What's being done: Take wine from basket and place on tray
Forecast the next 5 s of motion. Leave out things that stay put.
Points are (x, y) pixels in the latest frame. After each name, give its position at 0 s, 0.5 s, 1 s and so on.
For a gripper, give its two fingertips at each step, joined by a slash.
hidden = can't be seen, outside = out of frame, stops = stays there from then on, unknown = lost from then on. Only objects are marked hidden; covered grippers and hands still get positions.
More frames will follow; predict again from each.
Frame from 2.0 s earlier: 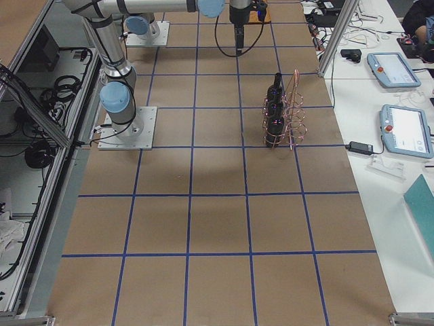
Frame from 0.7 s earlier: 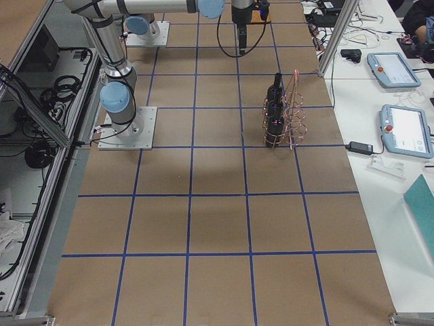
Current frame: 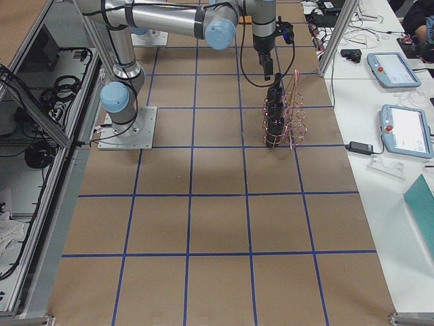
dark wine bottle: (275, 114) (275, 114) (275, 114) (275, 114) (275, 113) (274, 109) (266, 96) (258, 83) (247, 67) (236, 50) (225, 50)
robot's right gripper: (260, 62)/(265, 76) (273, 78)/(278, 92) (277, 86)/(281, 99) (277, 89)/(281, 99) (278, 92)/(279, 97) (278, 89)/(280, 94) (278, 73)/(281, 78) (262, 56)/(265, 60) (249, 36)/(250, 41) (238, 26)/(238, 30) (223, 26)/(222, 30)

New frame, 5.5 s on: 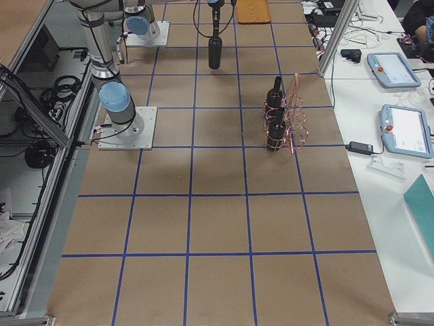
dark wine bottle: (215, 50) (211, 52) (207, 54) stops
robot's left gripper: outside outside outside outside outside outside (211, 4)/(213, 13) (206, 21)/(208, 32) (206, 27)/(208, 38) (205, 30)/(207, 39) (207, 32)/(209, 40)
robot's right gripper: (215, 31)/(214, 35) (211, 32)/(211, 35) (210, 34)/(210, 37) (211, 28)/(211, 36) (222, 19)/(221, 30) (245, 32)/(244, 44) (246, 47)/(246, 60) (242, 48)/(246, 61) (240, 44)/(243, 59) stops

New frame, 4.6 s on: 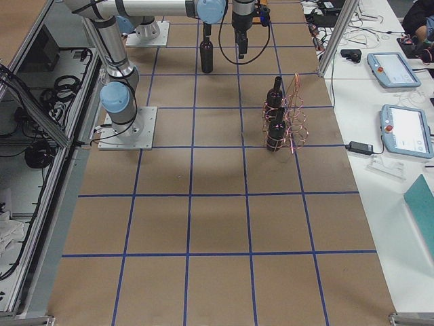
dark wine bottle: (206, 54) (206, 54) (208, 51) (213, 41) (218, 33) hidden hidden hidden hidden hidden hidden
robot's left gripper: (206, 31)/(208, 40) (207, 32)/(209, 41) (207, 34)/(208, 40) (208, 33)/(209, 37) (217, 12)/(218, 15) outside outside outside outside outside outside

